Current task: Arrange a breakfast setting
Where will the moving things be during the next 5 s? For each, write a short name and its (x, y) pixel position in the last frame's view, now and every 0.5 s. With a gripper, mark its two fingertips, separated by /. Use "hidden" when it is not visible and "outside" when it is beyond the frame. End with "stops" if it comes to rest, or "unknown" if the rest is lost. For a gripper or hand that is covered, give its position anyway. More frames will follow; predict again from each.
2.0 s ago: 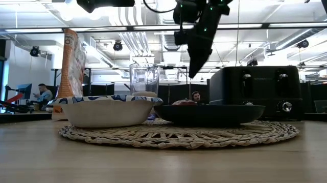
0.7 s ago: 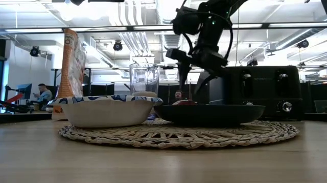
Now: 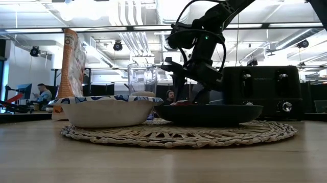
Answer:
reddish-brown toy meat slice: (182, 105) (182, 105) (181, 105) (181, 105) (175, 99) (175, 99) (177, 103) (177, 96) (177, 79) (177, 74) (176, 79)
right gripper: (175, 102)/(192, 104) (177, 103)/(188, 104) (181, 103)/(188, 104) (182, 102)/(186, 104) (177, 92)/(180, 95) (176, 90)/(179, 92) (179, 95)/(182, 97) (181, 87)/(183, 90) (182, 71)/(184, 75) (183, 67)/(184, 71) (181, 72)/(182, 76)

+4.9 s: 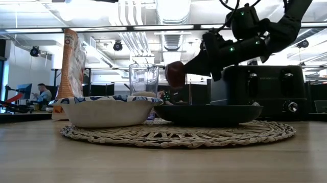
reddish-brown toy meat slice: (176, 75) (177, 95) (176, 99) (175, 101) (177, 101) (179, 103) (180, 105) (180, 105) (180, 105) (176, 104) (172, 104)
left gripper: (118, 2)/(118, 0) (118, 4)/(118, 1) (117, 5)/(118, 2) (117, 6)/(118, 4) (116, 7)/(117, 5) (116, 8)/(117, 5) (116, 8)/(117, 5) (116, 8)/(117, 5) (115, 8)/(116, 6) (114, 10)/(116, 7) (113, 11)/(115, 8)
right gripper: (181, 68)/(182, 72) (180, 88)/(181, 92) (179, 94)/(181, 97) (179, 96)/(180, 99) (183, 100)/(185, 103) (183, 101)/(186, 104) (180, 94)/(183, 97) (180, 90)/(183, 93) (180, 98)/(183, 101) (179, 100)/(182, 102) (178, 102)/(181, 104)

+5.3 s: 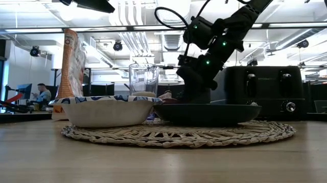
left gripper: (113, 12)/(115, 9) (114, 16)/(116, 13) (118, 28)/(120, 26) (117, 50)/(121, 46) (122, 69)/(125, 65) (127, 84)/(130, 80) (127, 89)/(131, 86) (126, 91)/(130, 89) (127, 91)/(130, 89) (129, 90)/(131, 88) (130, 89)/(132, 87)
right gripper: (177, 103)/(181, 105) (181, 80)/(184, 81) (188, 63)/(191, 65) (193, 59)/(196, 61) (197, 61)/(200, 63) (199, 63)/(203, 65) (201, 64)/(204, 66) stops

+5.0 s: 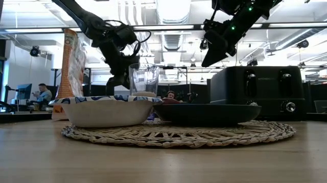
metal spoon with teal handle: (137, 98) (143, 86) (140, 89) (140, 93) (139, 94) (138, 97) stops
left gripper: (130, 89)/(132, 87) (136, 76)/(138, 74) (135, 81)/(138, 79) (136, 86)/(138, 84) (135, 85)/(138, 83) (129, 88)/(136, 85) (130, 89)/(136, 86) (129, 88)/(134, 85) (128, 86)/(133, 84) stops
right gripper: (201, 65)/(205, 67) (203, 67)/(206, 69) (207, 73)/(211, 75) stops

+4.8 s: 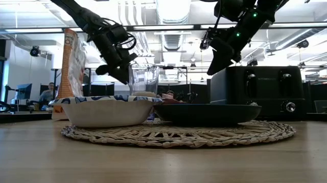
metal spoon with teal handle: (138, 97) (138, 97) (138, 96) (139, 94) (141, 92) (144, 86) (150, 66) (173, 51) (187, 38) (195, 32) (197, 25)
left gripper: (126, 85)/(132, 84) (126, 85)/(133, 84) (126, 84)/(135, 82) (130, 82)/(136, 81) (133, 80)/(137, 79) (138, 74)/(140, 73) (145, 54)/(146, 52) (161, 33)/(162, 31) (170, 21)/(172, 19) (174, 20)/(176, 18) (176, 15)/(178, 12)
right gripper: (207, 73)/(210, 75) (207, 73)/(210, 75) (207, 73)/(210, 75) (207, 73)/(210, 75) (207, 73)/(210, 75) (207, 73)/(210, 75) (199, 65)/(202, 68) (187, 41)/(190, 47) (195, 34)/(197, 38) (198, 37)/(203, 40) (197, 35)/(203, 37)

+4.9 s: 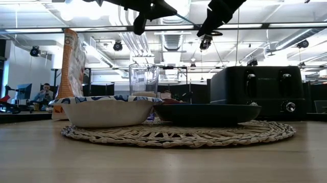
metal spoon with teal handle: (196, 25) (198, 25) (200, 26) (205, 35) (205, 34) (205, 33) (205, 31) (203, 29) (201, 28) (199, 29) (198, 29)
left gripper: (176, 15)/(177, 12) (177, 15)/(179, 12) (178, 15)/(179, 12) (168, 23)/(170, 18) (172, 28)/(176, 24) (180, 31)/(184, 25) (186, 38)/(189, 30) (187, 37)/(190, 31) (187, 35)/(189, 31) (185, 38)/(188, 33) (185, 39)/(187, 35)
right gripper: (197, 35)/(203, 38) (196, 34)/(203, 37) (197, 35)/(203, 37) (202, 41)/(205, 42) (204, 38)/(207, 40) (206, 34)/(209, 36) (204, 31)/(207, 34) (201, 27)/(204, 31) (199, 26)/(201, 29) (197, 27)/(199, 31) (195, 23)/(197, 33)

